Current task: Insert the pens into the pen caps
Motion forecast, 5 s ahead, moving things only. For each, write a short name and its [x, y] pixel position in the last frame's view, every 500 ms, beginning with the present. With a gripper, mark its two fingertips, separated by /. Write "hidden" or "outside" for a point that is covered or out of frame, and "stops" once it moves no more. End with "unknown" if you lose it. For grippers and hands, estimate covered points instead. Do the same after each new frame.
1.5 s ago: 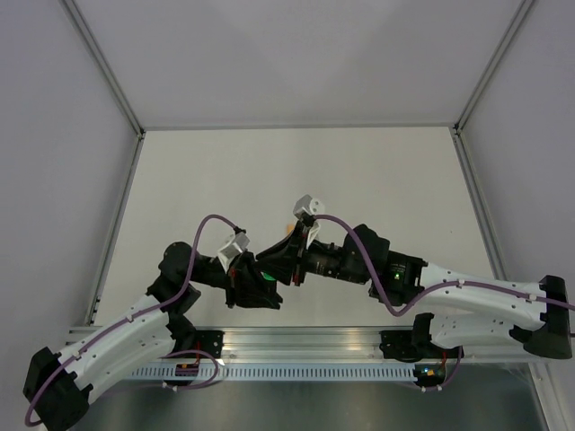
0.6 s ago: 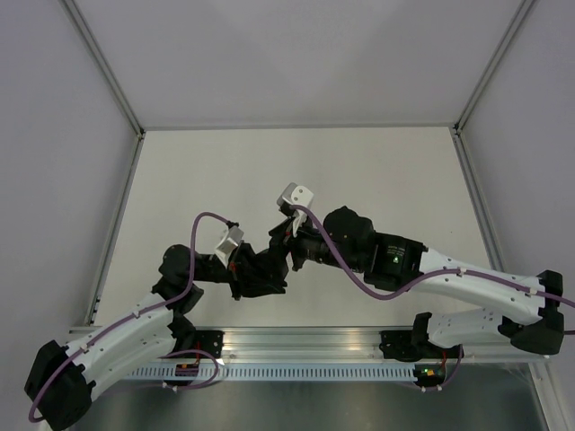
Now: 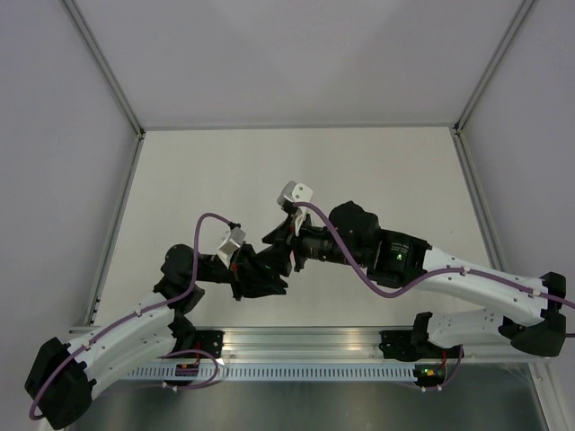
black highlighter with green cap: hidden hidden hidden hidden [275, 272] [277, 271] [279, 269] [278, 265] [274, 266] [272, 261] [266, 261]
robot's left gripper: [287, 286]/[287, 288] [286, 291]/[286, 293] [289, 291]/[288, 293] [290, 286]/[290, 288] [290, 285]/[289, 287] [288, 290]/[287, 292] [290, 287]/[290, 289] [291, 277]/[291, 279] [281, 280]/[281, 282] [281, 274]/[281, 276] [275, 274]/[274, 275]
robot's right gripper: [254, 256]/[262, 239] [262, 266]/[263, 264] [262, 265]/[263, 262] [256, 258]/[269, 236] [256, 253]/[265, 235] [258, 258]/[259, 256] [266, 254]/[267, 252] [269, 244]/[270, 242] [267, 251]/[268, 249] [265, 242]/[266, 240] [259, 243]/[261, 242]

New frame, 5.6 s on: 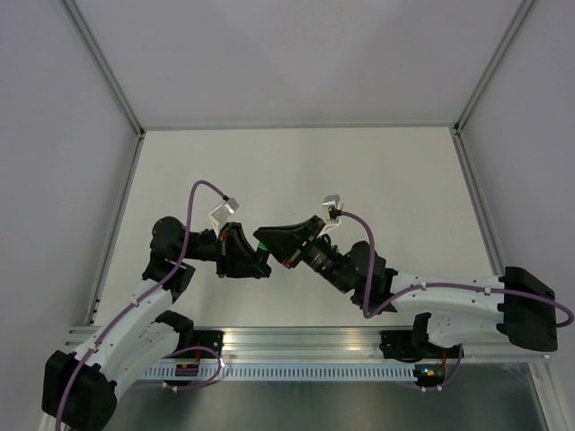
black highlighter with green cap: [261, 255] [260, 259] hidden hidden [282, 256] [284, 253] [275, 241] stops
robot's left gripper: [271, 268]/[270, 269] [269, 273]/[268, 274] [270, 278]/[270, 279] [273, 248]/[273, 250] [293, 270]/[293, 273] [295, 259]/[296, 261] [279, 250]/[281, 250] [265, 253]/[276, 251] [249, 223]/[269, 221] [252, 236]/[258, 235] [257, 244]/[257, 244]
robot's right gripper: [254, 237]/[256, 236] [250, 243]/[251, 241] [246, 245]/[249, 244] [253, 282]/[270, 267] [297, 278]/[315, 262] [344, 264]/[359, 253] [337, 267]/[355, 256] [335, 268]/[353, 256] [308, 261]/[332, 250] [300, 245]/[319, 239] [300, 247]/[319, 240]

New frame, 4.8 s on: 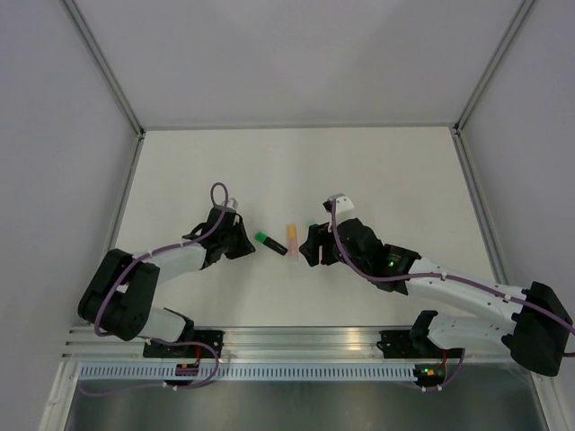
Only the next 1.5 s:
robot's left gripper: [254, 249]/[254, 249] [263, 234]/[263, 234] [250, 218]/[255, 217] [265, 228]/[283, 239]
robot's right gripper: [300, 248]/[319, 241] [300, 249]/[319, 242] [298, 251]/[323, 241] [306, 240]/[332, 232]

